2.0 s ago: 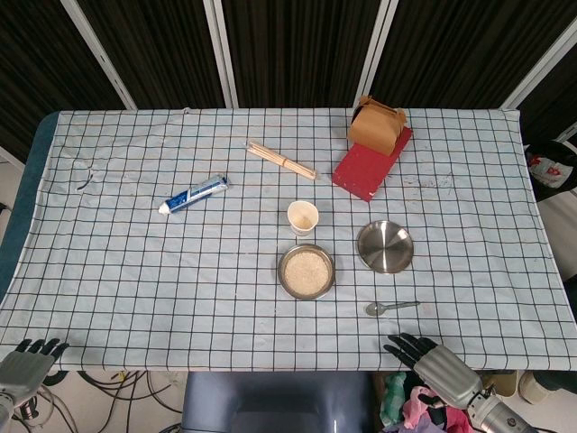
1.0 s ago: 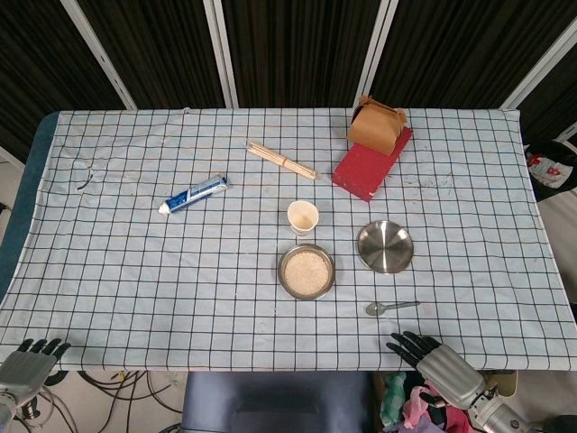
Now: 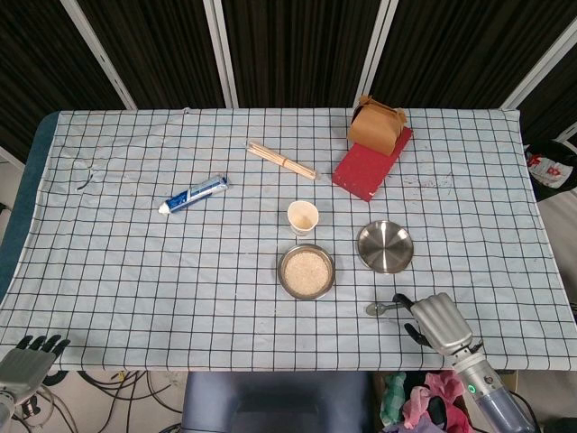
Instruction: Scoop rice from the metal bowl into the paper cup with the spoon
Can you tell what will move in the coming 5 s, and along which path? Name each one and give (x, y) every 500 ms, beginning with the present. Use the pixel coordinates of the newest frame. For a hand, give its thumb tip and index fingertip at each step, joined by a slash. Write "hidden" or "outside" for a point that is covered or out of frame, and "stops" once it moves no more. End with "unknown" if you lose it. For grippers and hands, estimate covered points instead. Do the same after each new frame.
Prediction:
clear plastic spoon: (390, 308) (390, 308) (390, 308) (390, 308) (390, 308) (391, 308) (390, 310) (386, 308) (375, 283) (354, 258) (341, 250)
right robot hand: (405, 325)/(394, 300) (404, 310)/(398, 294) (408, 310)/(405, 298) (409, 309)/(407, 299) (410, 309)/(408, 302) (410, 309)/(408, 304) (409, 310)/(408, 305) (407, 307)/(406, 302) (397, 281)/(395, 275) (375, 255)/(371, 249) (357, 246)/(351, 241)

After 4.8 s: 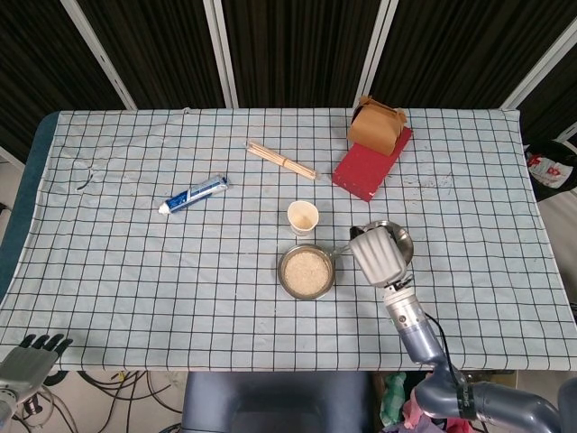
clear plastic spoon: (343, 249) (338, 250) (334, 259) (328, 263) (321, 269) (319, 275) (323, 277) (324, 276) stops
right robot hand: (359, 245)/(354, 240) (354, 246)/(347, 241) (346, 256)/(337, 253) (339, 259)/(329, 257) (332, 266)/(322, 264) (329, 272)/(319, 270) (332, 275)/(324, 271) (336, 274)/(328, 269) (338, 274)/(333, 268) (340, 274)/(336, 267) (343, 273)/(338, 266)

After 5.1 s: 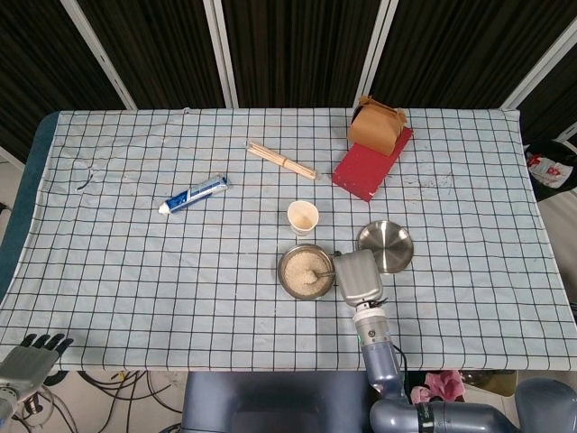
clear plastic spoon: (327, 274) (323, 275) (325, 274) (325, 273) (321, 265) (316, 244) (321, 224) (328, 217) (329, 211) stops
right robot hand: (343, 273)/(339, 266) (343, 275)/(340, 269) (344, 277)/(343, 269) (344, 276)/(343, 268) (341, 269)/(340, 261) (336, 249)/(336, 241) (339, 229)/(339, 221) (345, 221)/(346, 213) (346, 213)/(344, 205) (343, 209)/(337, 201) (336, 207)/(326, 202)

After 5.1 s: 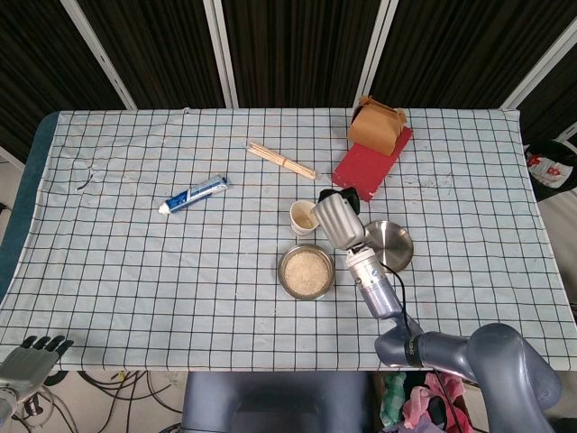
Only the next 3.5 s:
clear plastic spoon: (324, 211) (316, 216) (314, 211) (364, 216) (393, 233) (398, 243) stops
right robot hand: (334, 207)/(324, 202) (325, 211)/(313, 209) (322, 207)/(311, 206) (377, 214)/(369, 209) (410, 232)/(404, 225) (416, 244)/(411, 235) (422, 250)/(415, 221) (450, 274)/(436, 235)

